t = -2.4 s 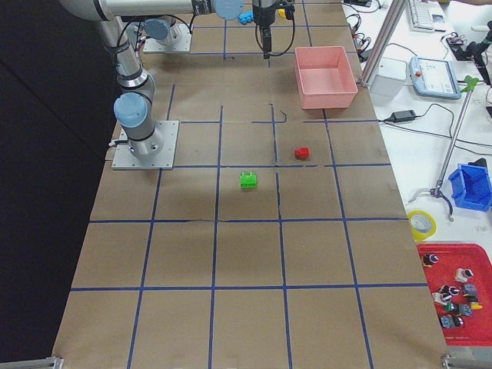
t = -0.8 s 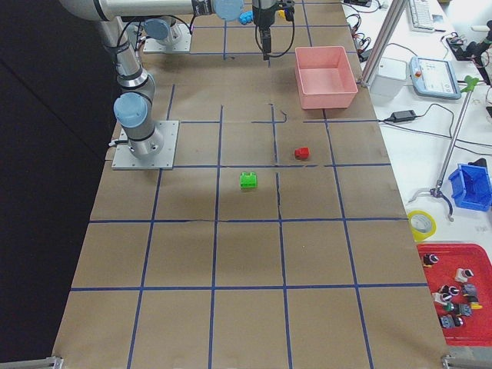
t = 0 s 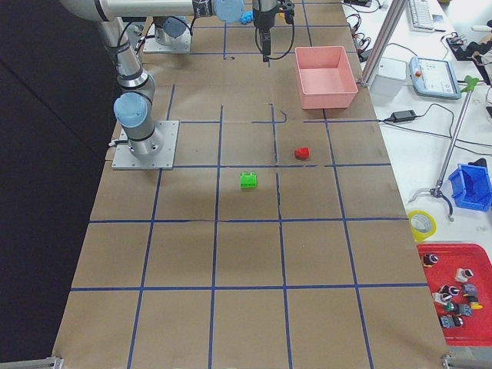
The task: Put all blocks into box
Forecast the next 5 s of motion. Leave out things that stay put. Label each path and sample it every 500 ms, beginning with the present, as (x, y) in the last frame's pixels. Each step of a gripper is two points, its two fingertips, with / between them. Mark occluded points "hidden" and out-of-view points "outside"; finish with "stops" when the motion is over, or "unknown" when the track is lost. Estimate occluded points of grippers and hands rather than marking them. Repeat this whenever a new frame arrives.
green block: (248, 180) (248, 180) (248, 180) (248, 180) (248, 180) (248, 180) (248, 180) (248, 180) (247, 180) (249, 178) (268, 163)
robot's left gripper: outside outside outside (244, 7)/(252, 14) (244, 13)/(252, 20) (245, 14)/(253, 20) (246, 17)/(255, 23) (247, 19)/(255, 24) (248, 20)/(254, 25) (249, 22)/(255, 25) (253, 16)/(259, 19)
robot's right gripper: (264, 48)/(266, 62) (263, 52)/(266, 67) (267, 84)/(274, 99) (263, 127)/(267, 144) (258, 153)/(261, 171) (256, 164)/(257, 182) (252, 169)/(253, 186) (249, 173)/(250, 191) (248, 177)/(249, 191) (246, 176)/(247, 188) (260, 168)/(262, 181)

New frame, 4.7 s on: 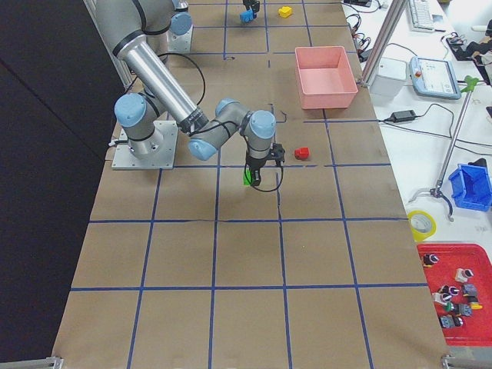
green block: (251, 177) (279, 154) (298, 124) (312, 89) (321, 67) (318, 74) (315, 81) (315, 81) (315, 81) (315, 81) hidden
blue block: (248, 15) hidden hidden hidden hidden hidden hidden hidden (320, 68) hidden (320, 68)
robot's left gripper: (250, 20)/(256, 24) (256, 10)/(261, 14) outside outside (306, 4)/(311, 8) (315, 25)/(317, 30) (316, 39)/(318, 44) (317, 53)/(320, 59) (322, 57)/(325, 65) (325, 34)/(330, 42) (319, 0)/(324, 8)
robot's right gripper: (250, 175)/(251, 187) (273, 159)/(276, 171) (303, 113)/(310, 124) (312, 75)/(319, 86) (319, 59)/(326, 69) (320, 49)/(328, 63) (322, 55)/(331, 72) (326, 80)/(334, 97) (320, 102)/(328, 118) (317, 121)/(323, 136) (311, 136)/(315, 151)

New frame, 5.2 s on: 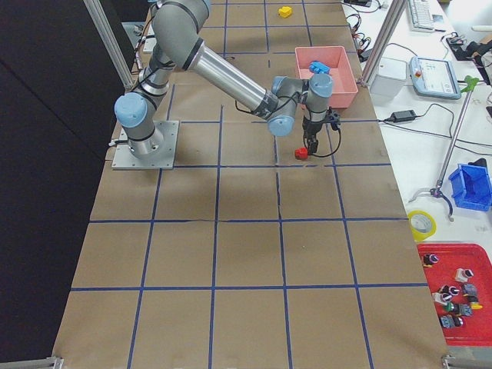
red block: (301, 153) (301, 153) (301, 153) (303, 141) (306, 123) (309, 105) (315, 75) (320, 53) hidden (302, 69) (302, 69)
yellow block: (285, 12) (285, 12) (285, 12) (285, 12) (285, 12) (285, 12) (285, 12) (285, 12) (286, 10) (288, 6) (297, 15)
robot's left gripper: outside/(317, 0) outside outside/(295, 4) (280, 8)/(290, 13) (279, 10)/(290, 15) (282, 13)/(293, 17) (281, 14)/(292, 18) (282, 16)/(290, 19) (282, 16)/(289, 19) (286, 11)/(293, 14) outside
robot's right gripper: (307, 140)/(310, 155) (302, 144)/(305, 160) (303, 147)/(305, 161) (300, 151)/(301, 157) (305, 137)/(306, 143) (310, 101)/(311, 107) (317, 60)/(318, 67) (320, 48)/(322, 55) (320, 47)/(326, 64) (319, 65)/(329, 79) (302, 69)/(312, 82)

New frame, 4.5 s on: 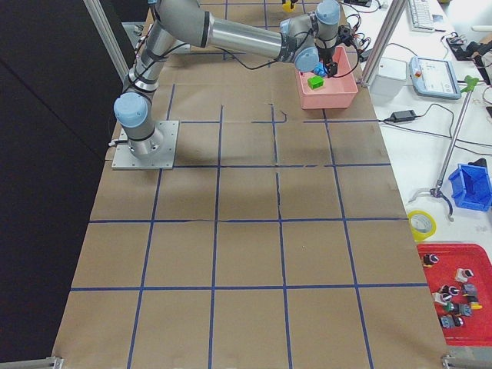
yellow block: (288, 6) (298, 15) (307, 24) (317, 34) (315, 52) (314, 71) stops
robot's left gripper: (287, 10)/(294, 13) outside (313, 9)/(318, 13) (316, 36)/(318, 42) (321, 55)/(323, 62) (324, 50)/(326, 59) (320, 24)/(320, 34) outside/(300, 5) outside outside outside
robot's right gripper: (318, 66)/(328, 81) (300, 67)/(311, 80) (276, 44)/(285, 57) (265, 51)/(270, 65) (262, 50)/(268, 64) (261, 43)/(266, 57) (259, 45)/(264, 59) (254, 45)/(258, 60) stops

